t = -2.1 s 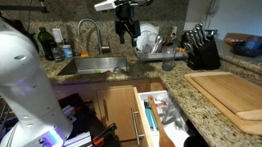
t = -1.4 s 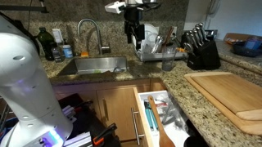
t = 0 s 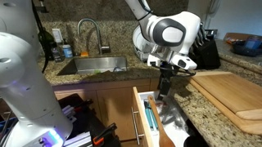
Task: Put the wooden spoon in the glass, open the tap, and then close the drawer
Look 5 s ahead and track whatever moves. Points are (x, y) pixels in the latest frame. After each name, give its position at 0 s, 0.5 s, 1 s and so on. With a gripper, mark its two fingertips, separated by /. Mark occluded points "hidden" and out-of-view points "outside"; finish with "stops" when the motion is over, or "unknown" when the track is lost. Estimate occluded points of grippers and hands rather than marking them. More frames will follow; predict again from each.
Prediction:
wooden spoon: (161, 127) (161, 127) (161, 127) (161, 127) (161, 127) (161, 127) (161, 127) (162, 127) (165, 126) (169, 124) (175, 116)
wooden drawer with white interior: (160, 120) (160, 120) (160, 120) (161, 121) (161, 121) (161, 121) (161, 121) (161, 121) (161, 121) (163, 120) (166, 120)
gripper: (160, 100)/(159, 90) (150, 110)/(155, 101) (147, 104)/(155, 98) (147, 106)/(158, 101) (151, 109)/(162, 105) (152, 121)/(165, 118) (151, 122)/(164, 119) (151, 122)/(162, 119) (156, 121)/(160, 120) (159, 118)/(162, 117) (165, 106)/(168, 104)

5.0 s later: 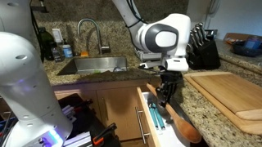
wooden spoon: (175, 116) (184, 80) (190, 43) (188, 23) (181, 14) (176, 10) (171, 5) (166, 1) (170, 2) (172, 3) (172, 6)
gripper: (165, 106)/(168, 104) (172, 75)/(175, 73) (179, 32)/(181, 29) (180, 27)/(182, 23) (171, 20)/(172, 17) (176, 17)/(176, 14) outside outside outside outside outside

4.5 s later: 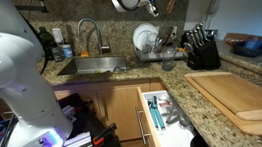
wooden spoon: (172, 3) (172, 6) (172, 8) (176, 11) (168, 8) (162, 9) (167, 14) (172, 19) (173, 21) (170, 19) (166, 17)
gripper: outside outside (175, 3)/(173, 3) (179, 10)/(177, 10) (165, 4)/(163, 5) (164, 7)/(162, 7) (169, 11)/(167, 11) (173, 20)/(171, 21) (172, 25)/(170, 25) (162, 17)/(160, 17) (165, 19)/(163, 20)

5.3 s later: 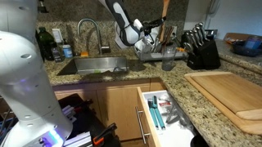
wooden spoon: (164, 16) (169, 17) (169, 19) (169, 22) (169, 23) (169, 21) (172, 23) (175, 24) (177, 31) (187, 50) (204, 71)
clear drinking glass: (169, 58) (169, 58) (169, 58) (169, 58) (169, 58) (169, 58) (169, 58) (169, 58) (169, 58) (172, 60) (179, 65)
gripper: (164, 19)/(162, 19) (169, 17)/(167, 17) (170, 23)/(168, 24) (169, 24)/(167, 25) (170, 26)/(168, 26) (168, 23)/(167, 23) (175, 26)/(174, 26) (175, 26)/(173, 26) (174, 26)/(172, 27) (174, 27)/(169, 28) (172, 21)/(166, 23)

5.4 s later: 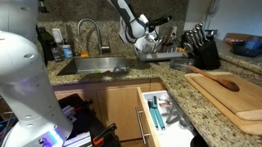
gripper: (170, 18)/(163, 19) (154, 10)/(145, 10) (141, 19)/(132, 18) (136, 25)/(128, 23) (114, 40)/(106, 37) (117, 39)/(109, 37) (111, 38)/(103, 36) (116, 44)/(108, 42) stops

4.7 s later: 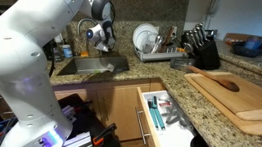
gripper: (113, 42)/(106, 41) (113, 43)/(106, 41) (113, 42)/(105, 41) (111, 43)/(107, 42) (113, 41)/(113, 40) (121, 39)/(119, 39) (120, 39)/(118, 39) (120, 45)/(115, 43) (111, 46)/(106, 45) (106, 36)/(102, 37) (110, 39)/(108, 39)

